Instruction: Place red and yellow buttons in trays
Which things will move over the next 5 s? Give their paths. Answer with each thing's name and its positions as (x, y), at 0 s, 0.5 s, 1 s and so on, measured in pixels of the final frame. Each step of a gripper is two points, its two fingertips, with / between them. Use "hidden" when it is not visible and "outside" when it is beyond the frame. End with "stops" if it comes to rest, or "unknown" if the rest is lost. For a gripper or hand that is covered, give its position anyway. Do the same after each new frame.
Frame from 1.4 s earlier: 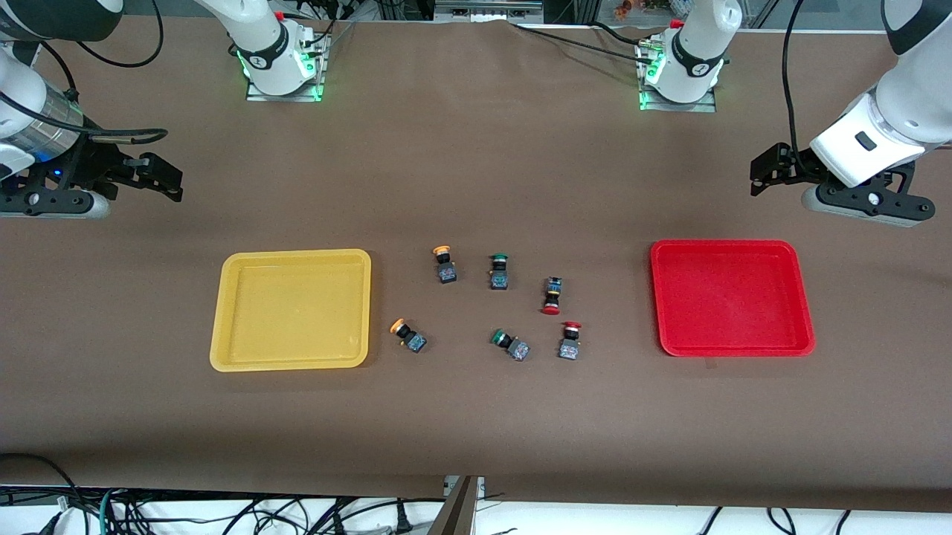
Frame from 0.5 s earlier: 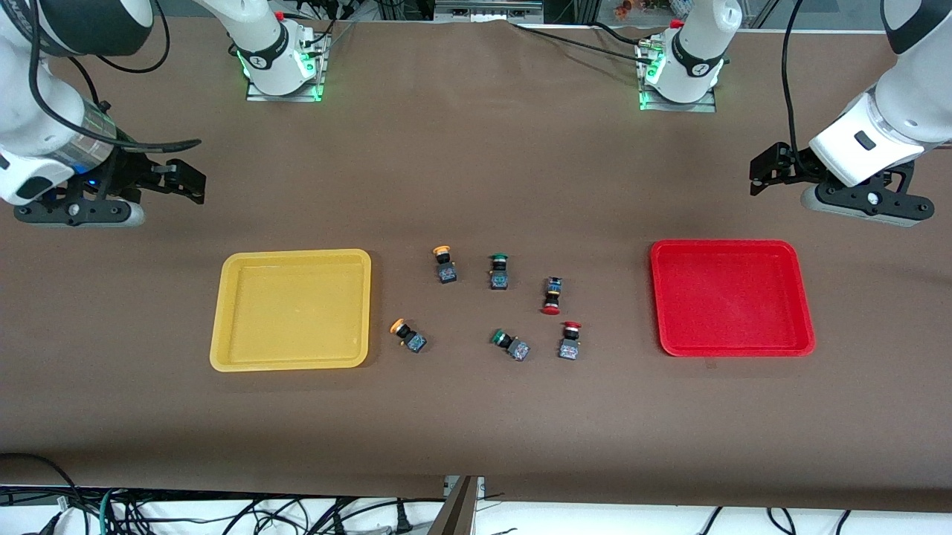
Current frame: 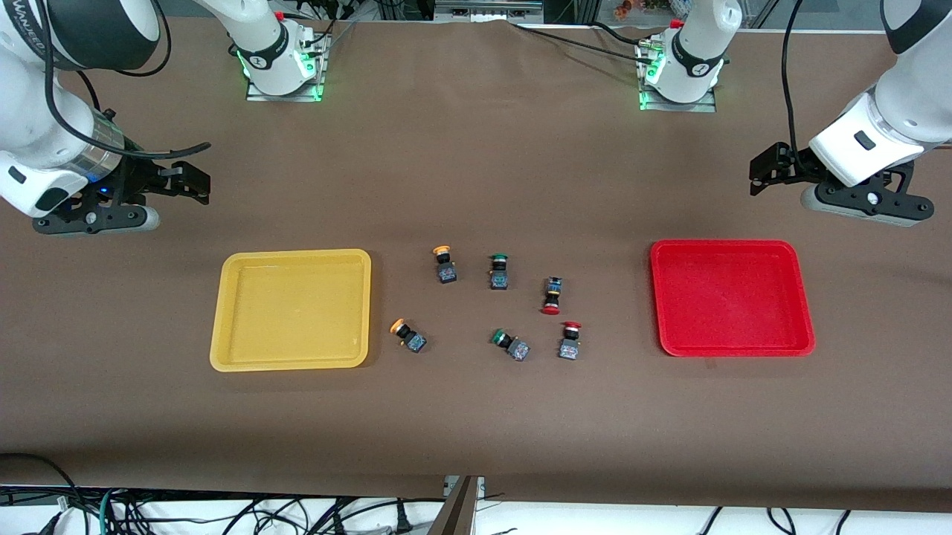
yellow-capped push button: (408, 334) hidden hidden hidden hidden hidden hidden hidden (293, 333) stops
robot's left gripper: (754, 190)/(813, 200) (753, 189)/(812, 200) (754, 189)/(813, 200) (755, 190)/(814, 200) (755, 189)/(814, 200) (754, 187)/(813, 198) (745, 178)/(802, 190) (677, 244)/(726, 258) (587, 317)/(627, 338) (547, 324)/(582, 346) (552, 337)/(578, 353)
robot's right gripper: (147, 204)/(205, 200) (244, 238)/(295, 223) (366, 308)/(407, 290) (389, 345)/(426, 327) (395, 348)/(424, 334) (397, 336)/(415, 327) (306, 348)/(325, 338) (277, 339)/(308, 324) (363, 302)/(397, 296) (438, 268)/(472, 266) (426, 267)/(460, 266)

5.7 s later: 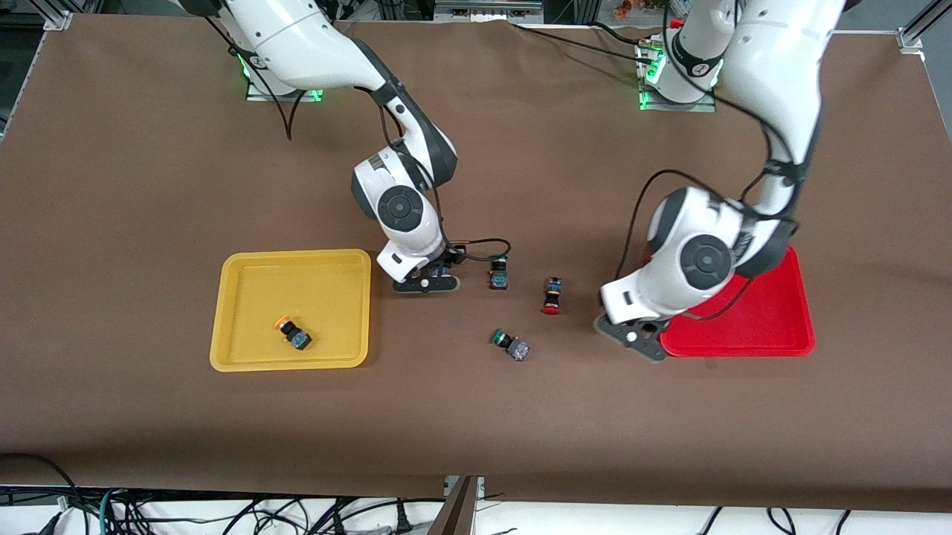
red-capped push button: (552, 296) (552, 296) (552, 296) (552, 296) (552, 296) hidden hidden hidden hidden hidden (756, 311)
robot's left gripper: (612, 311)/(629, 320) (689, 293)/(706, 302) (664, 285)/(697, 301) (557, 274)/(596, 287) (530, 280)/(565, 289) (555, 297)/(569, 300) (678, 283)/(693, 291) (749, 296)/(762, 306) (731, 256)/(772, 283) (731, 172)/(789, 188) (763, 203)/(824, 211)
robot's right gripper: (430, 265)/(446, 264) (340, 293)/(358, 289) (318, 298)/(344, 292) (285, 291)/(330, 282) (255, 242)/(304, 232) (229, 212)/(280, 203) (195, 208)/(248, 200) (189, 203)/(245, 194) (186, 203)/(243, 193) (160, 196)/(222, 187) (153, 196)/(215, 188)

